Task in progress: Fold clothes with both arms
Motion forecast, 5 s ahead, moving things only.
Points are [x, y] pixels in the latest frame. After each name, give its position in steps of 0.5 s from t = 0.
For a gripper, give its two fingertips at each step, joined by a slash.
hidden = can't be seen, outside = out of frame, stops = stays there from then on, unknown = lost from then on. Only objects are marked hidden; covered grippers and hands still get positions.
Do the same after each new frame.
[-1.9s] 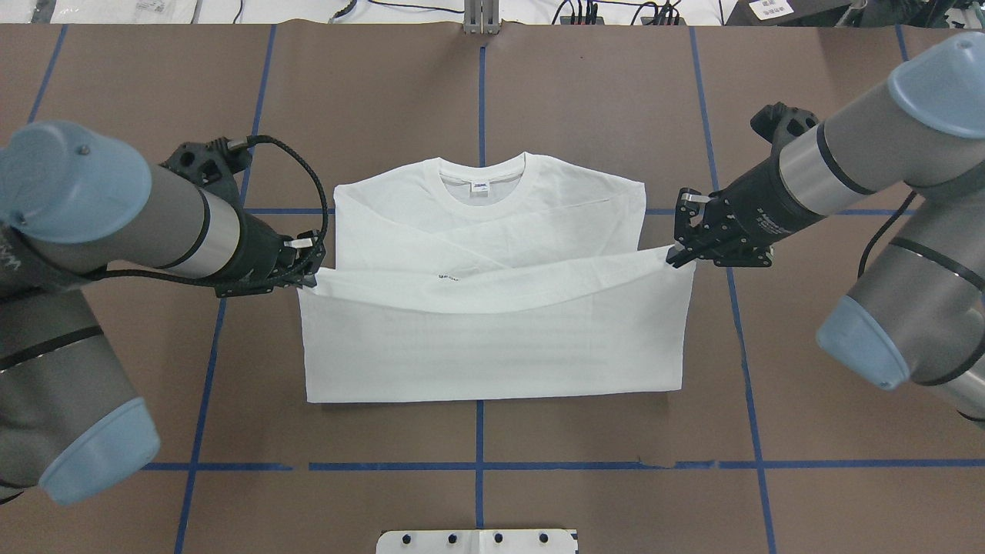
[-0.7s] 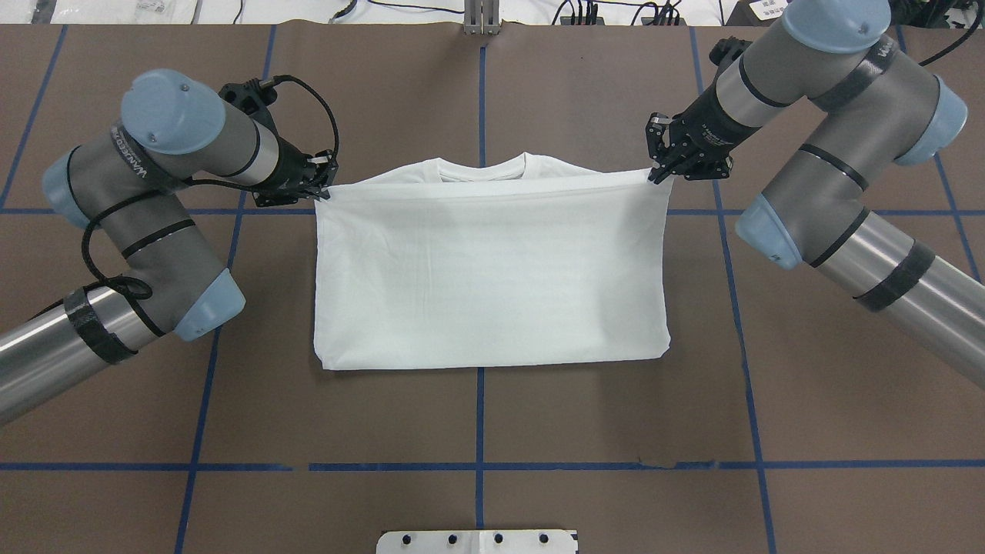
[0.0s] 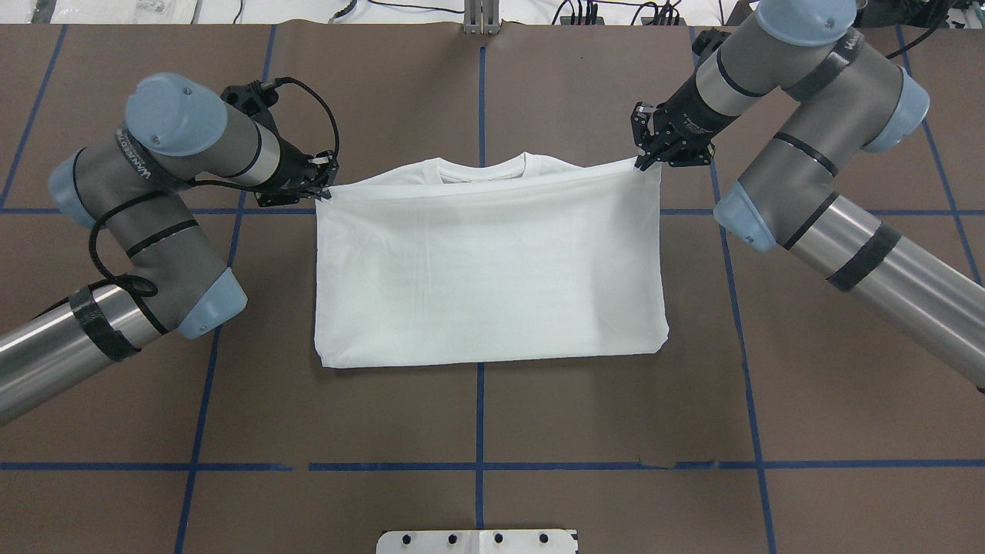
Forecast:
white T-shirt: [491, 265] [491, 265] [489, 266] [489, 266] [489, 266] [489, 266] [489, 266] [489, 266] [489, 266] [510, 277] [552, 309]
robot's left gripper: [327, 195]/[328, 194] [332, 192]/[334, 191] [318, 195]/[347, 181] [307, 193]/[356, 168] [310, 190]/[360, 164] stops
robot's right gripper: [637, 163]/[639, 164] [628, 162]/[630, 163] [614, 166]/[639, 179] [613, 164]/[662, 190] [643, 245]/[694, 267] [628, 301]/[680, 321] [625, 317]/[676, 336] [624, 327]/[675, 344] [634, 334]/[656, 342] [669, 347]/[671, 347] [724, 396]/[725, 396]

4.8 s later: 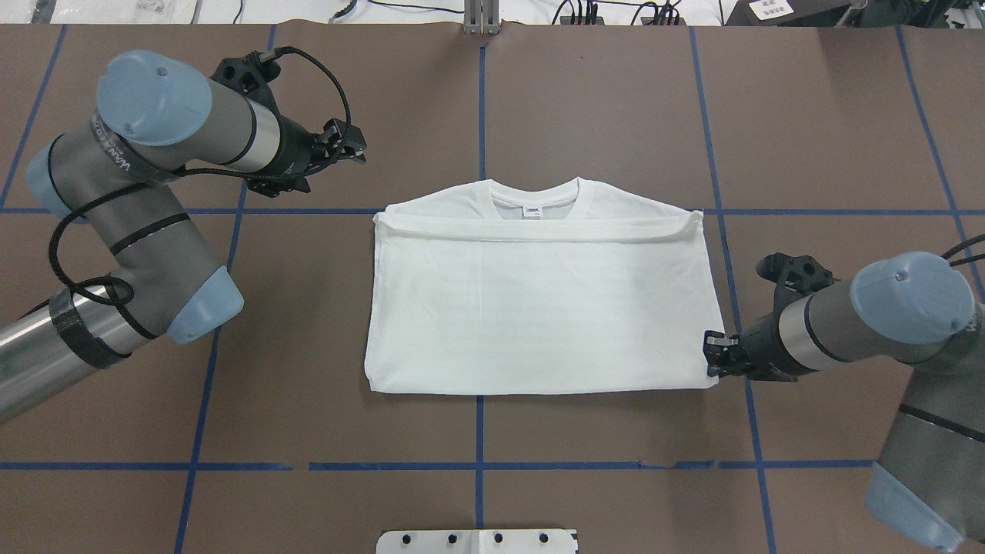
white T-shirt: [542, 294] [573, 342] [604, 389] [619, 412] stops
robot's left gripper: [311, 185]/[362, 159] [311, 182]/[361, 156] [311, 180]/[362, 154] [317, 182]/[368, 157] [339, 251]/[391, 225] [384, 374]/[433, 344] [401, 437]/[449, 408] [407, 435]/[448, 411] [414, 427]/[440, 411] [425, 421]/[434, 416] [411, 425]/[444, 406]
robot's right gripper: [709, 370]/[710, 371] [746, 487]/[748, 488] outside [704, 551]/[742, 552] [662, 394]/[720, 410] [667, 303]/[722, 326] [668, 288]/[722, 312] stops

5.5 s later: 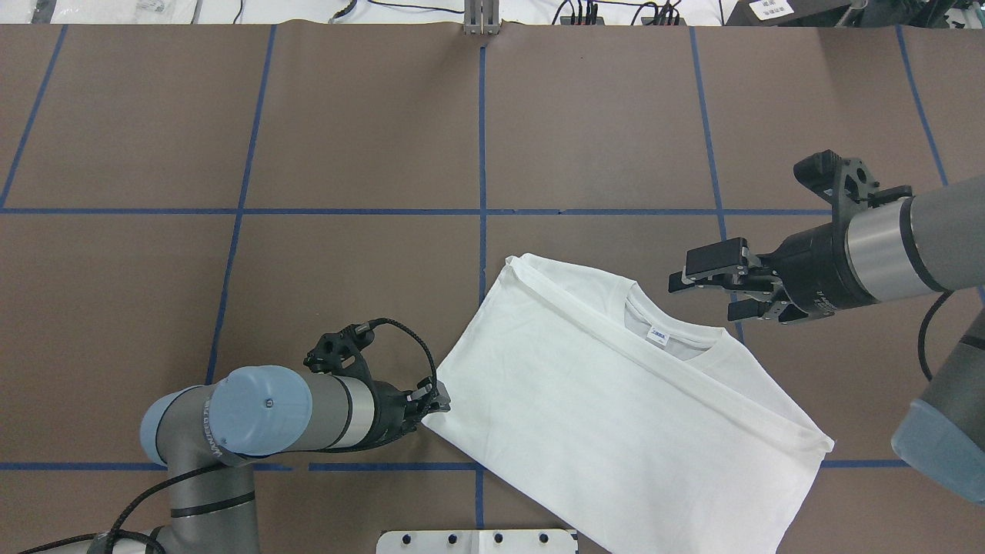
white T-shirt: [619, 412] [619, 412] [620, 412] [613, 404] [554, 359] [510, 318] [493, 290] [477, 263] [469, 250] stops
robot's left gripper: [416, 423]/[447, 404] [416, 422]/[447, 404] [432, 414]/[439, 410] [429, 380]/[430, 379] [378, 281]/[380, 280] [349, 200]/[350, 199] [386, 155]/[387, 155] [392, 114]/[393, 114] [379, 108]/[384, 106] [334, 85]/[376, 72] [293, 111]/[340, 100]
robot's right gripper: [671, 286]/[725, 312] [674, 283]/[728, 309] [677, 280]/[731, 307] [679, 279]/[733, 306] [678, 274]/[732, 301] [677, 272]/[731, 299] [676, 272]/[730, 298] [679, 270]/[732, 297] [679, 267]/[733, 294] [679, 269]/[734, 293] [618, 276]/[681, 288]

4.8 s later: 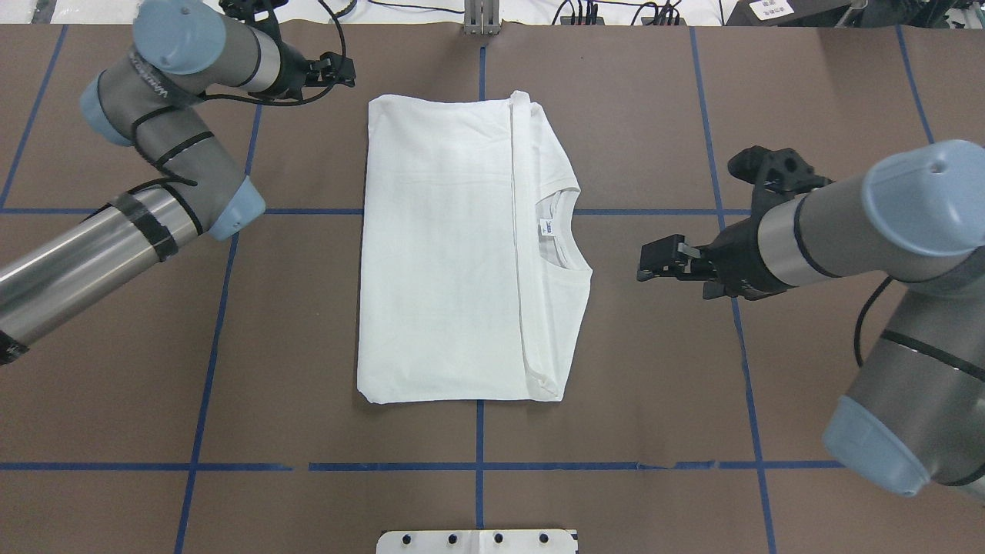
robot's left gripper: [306, 93]/[353, 82] [269, 141]/[317, 130] [242, 173]/[291, 163] [240, 182]/[288, 172] [247, 193]/[295, 183] [250, 196]/[298, 187] [256, 202]/[304, 193] [270, 214]/[318, 205] [284, 217]/[333, 207] [335, 290]/[383, 269] [363, 352]/[410, 324]
robot's right gripper: [644, 274]/[704, 290] [565, 293]/[630, 293] [527, 340]/[588, 331] [514, 362]/[571, 345] [524, 370]/[579, 353] [528, 371]/[583, 354] [538, 364]/[594, 348] [586, 354]/[643, 339] [599, 321]/[658, 306] [593, 310]/[655, 296] [599, 317]/[663, 305]

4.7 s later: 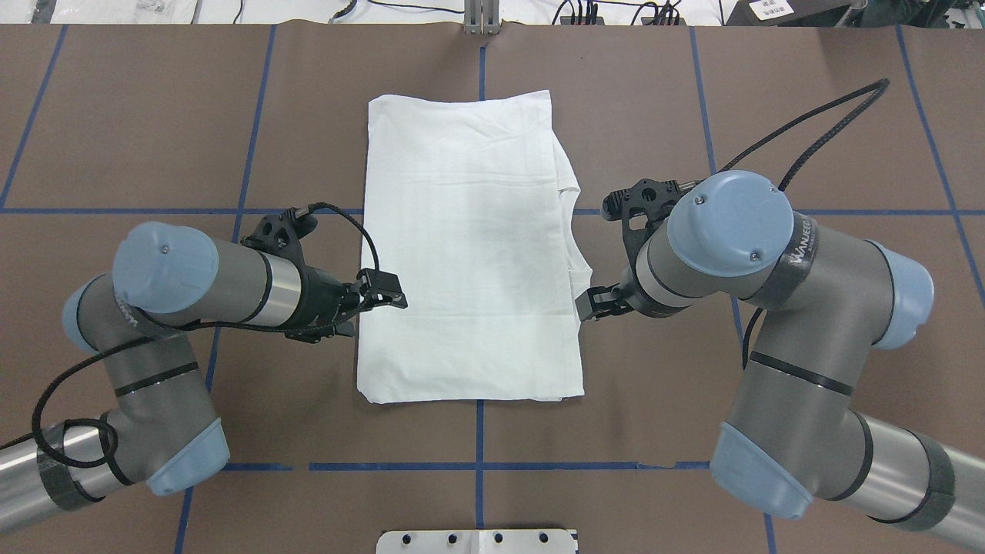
robot's left gripper: [355, 326]/[403, 301] [361, 361]/[409, 331] [363, 378]/[411, 349] [360, 380]/[408, 351] [353, 382]/[401, 353] [353, 384]/[401, 356] [362, 378]/[399, 356] [378, 371]/[393, 362] [381, 369]/[390, 364] [392, 375]/[395, 373] [399, 377]/[403, 375]

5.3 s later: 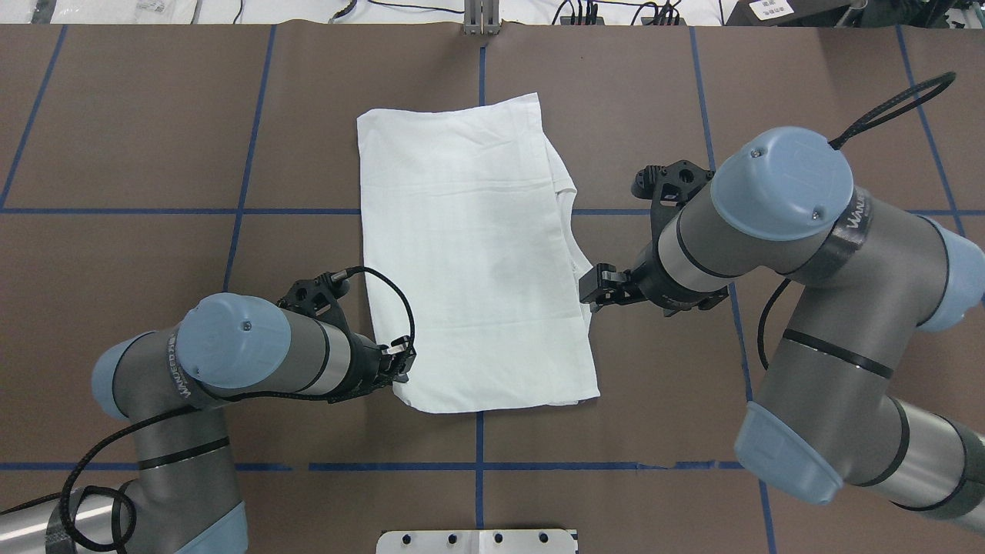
robot's right gripper: [595, 306]/[662, 309] [580, 335]/[645, 344] [549, 345]/[609, 362] [539, 350]/[591, 378] [548, 355]/[599, 383] [549, 364]/[600, 394] [547, 372]/[597, 403] [547, 374]/[597, 405] [547, 374]/[596, 406] [549, 375]/[597, 407] [553, 379]/[591, 405]

